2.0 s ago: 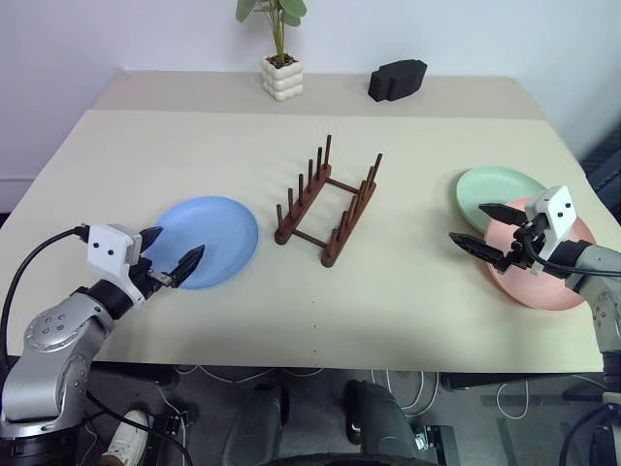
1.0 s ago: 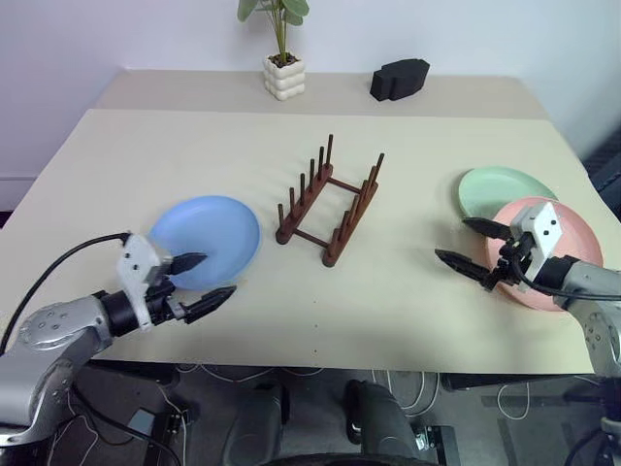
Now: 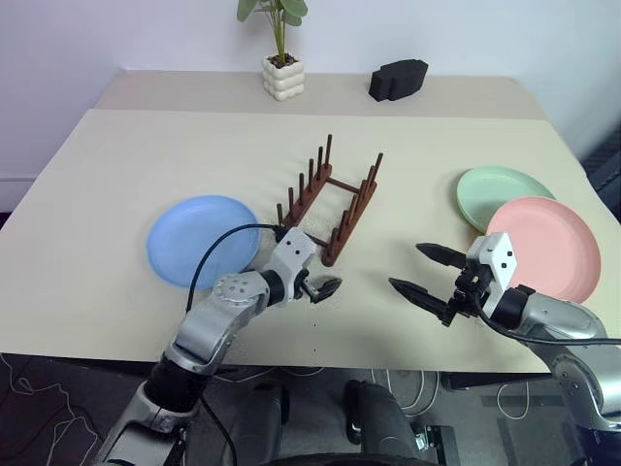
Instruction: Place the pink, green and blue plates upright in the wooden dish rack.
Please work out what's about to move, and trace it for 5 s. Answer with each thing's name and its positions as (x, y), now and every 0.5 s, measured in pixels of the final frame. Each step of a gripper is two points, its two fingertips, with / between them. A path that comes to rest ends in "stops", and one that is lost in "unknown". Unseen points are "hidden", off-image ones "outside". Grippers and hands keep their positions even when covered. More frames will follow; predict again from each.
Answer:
wooden dish rack: (328, 205) (341, 197) (362, 207) (384, 227) (390, 241) (390, 241) (390, 241) (388, 239) (382, 233) (377, 228) (373, 222)
left gripper: (309, 249)/(343, 280) (315, 240)/(332, 250) (325, 246)/(335, 258) (329, 253)/(334, 271) (326, 256)/(329, 279) (324, 272)/(328, 289) (342, 294)/(344, 299) (349, 280)/(351, 284) (346, 274)/(348, 278) (344, 268)/(345, 271) (341, 261)/(342, 264)
right gripper: (388, 279)/(415, 246) (384, 282)/(409, 247) (388, 293)/(414, 260) (390, 304)/(416, 272) (402, 307)/(424, 281) (428, 305)/(438, 293) (445, 295)/(447, 292) (442, 282)/(444, 279) (429, 277)/(431, 274) (416, 272)/(418, 269) (410, 264)/(412, 261)

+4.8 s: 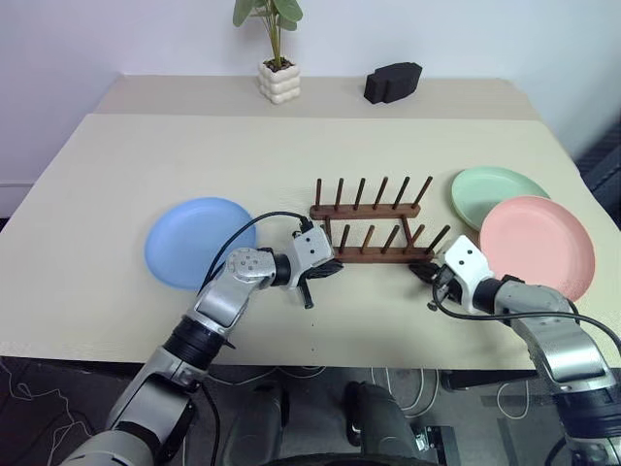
pink plate: (541, 252) (541, 252) (541, 252) (538, 251) (537, 249) (549, 248) (520, 136) (463, 92) (447, 126) (447, 148) (442, 165)
left gripper: (343, 264)/(343, 267) (338, 256)/(339, 259) (340, 254)/(341, 258) (371, 290)/(372, 293) (379, 284)/(380, 287) (382, 274)/(382, 277) (375, 258)/(375, 262) (362, 245)/(362, 249) (355, 243)/(355, 247) (355, 246)/(355, 249) (356, 248)/(356, 252)
right gripper: (408, 266)/(409, 264) (413, 260)/(415, 258) (428, 262)/(439, 249) (465, 286)/(504, 264) (486, 280)/(504, 268) (502, 276)/(506, 270) (483, 182)/(499, 176) (456, 125)/(472, 121) (453, 137)/(465, 135) (469, 151)/(486, 149) (503, 166)/(533, 162)

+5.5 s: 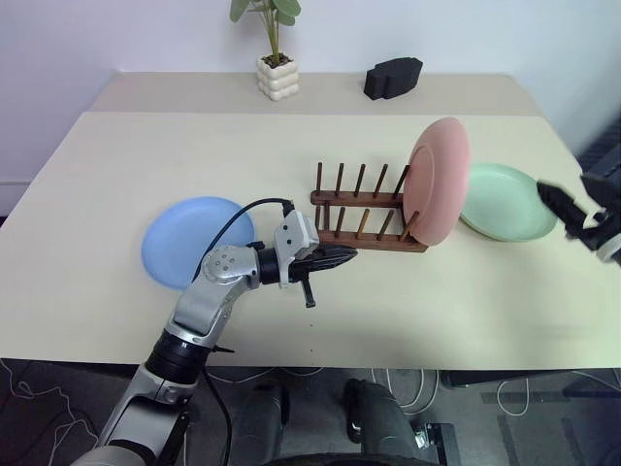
pink plate: (437, 182) (431, 180) (428, 180) (427, 180) (427, 180) (427, 180) (427, 180) (427, 180) (440, 180) (453, 183) (450, 183)
green plate: (506, 204) (517, 203) (531, 202) (619, 89) (503, 94) (387, 98) (382, 128) (385, 145) (377, 177) stops
left gripper: (357, 250)/(357, 254) (358, 252)/(358, 255) (357, 253)/(357, 257) (358, 255)/(359, 259) (340, 246)/(341, 250) (321, 236)/(322, 240) (319, 238)/(320, 242) (317, 239)/(318, 243) (317, 239)/(318, 243) (317, 239)/(318, 243) (219, 176)/(250, 196)
right gripper: (537, 182)/(580, 175) (516, 214)/(547, 205) (504, 222)/(518, 215) (566, 132)/(572, 126) (475, 120)/(484, 117) (384, 109)/(397, 108) (381, 126)/(392, 126) (385, 134)/(396, 135) (382, 130)/(394, 132) (380, 105)/(408, 105) (328, 163)/(366, 113)

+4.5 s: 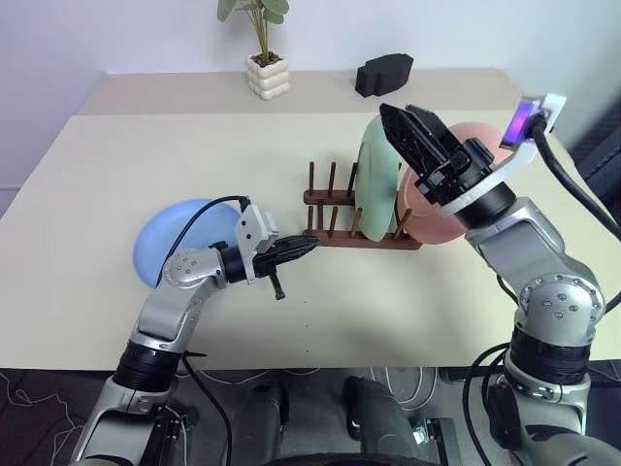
blue plate: (191, 247) (191, 247) (190, 244) (206, 185) (235, 89) (276, 100) (281, 96) (279, 92) (277, 61) (301, 68) (319, 95)
left gripper: (317, 239)/(318, 243) (219, 176)/(250, 196) (174, 232)/(187, 231) (158, 183)/(164, 176) (163, 64)/(170, 61) (213, 60)/(220, 60) (217, 56)/(224, 56) (123, 27)/(165, 19) (130, 88)/(182, 92) (203, 169)/(242, 191) (229, 192)/(263, 219)
right gripper: (380, 105)/(408, 105) (328, 163)/(366, 113) (288, 211)/(311, 150) (276, 220)/(295, 156) (282, 202)/(304, 142) (276, 196)/(288, 138) (277, 182)/(278, 163) (271, 170)/(271, 161) (262, 120)/(279, 113) (287, 89)/(307, 86) (308, 94)/(322, 94)

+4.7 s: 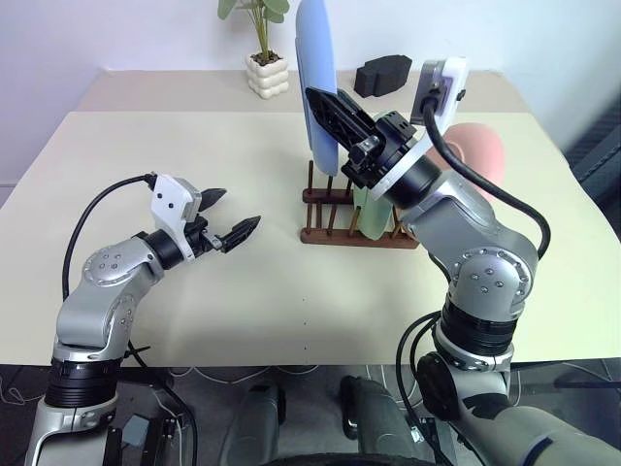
pink plate: (452, 183) (452, 183) (452, 183) (452, 183) (452, 183) (452, 183) (452, 183) (452, 183) (455, 183) (446, 182) (437, 180)
blue plate: (317, 85) (320, 101) (324, 117) (325, 130) (329, 151) (325, 174) stops
left gripper: (227, 190)/(261, 217) (231, 194)/(264, 221) (235, 197)/(267, 226) (238, 201)/(269, 230) (239, 202)/(270, 231) (244, 206)/(275, 236) (245, 206)/(276, 237) (250, 209)/(279, 240) (309, 232)/(330, 273) (297, 230)/(320, 266) (280, 226)/(304, 258)
right gripper: (306, 88)/(320, 88) (309, 98)/(323, 98) (313, 108)/(326, 108) (315, 116)/(327, 116) (319, 132)/(331, 133) (307, 126)/(323, 127) (310, 116)/(338, 121) (393, 64)/(419, 55) (574, 150)/(585, 143) (537, 187)/(543, 181) (515, 214)/(520, 209)

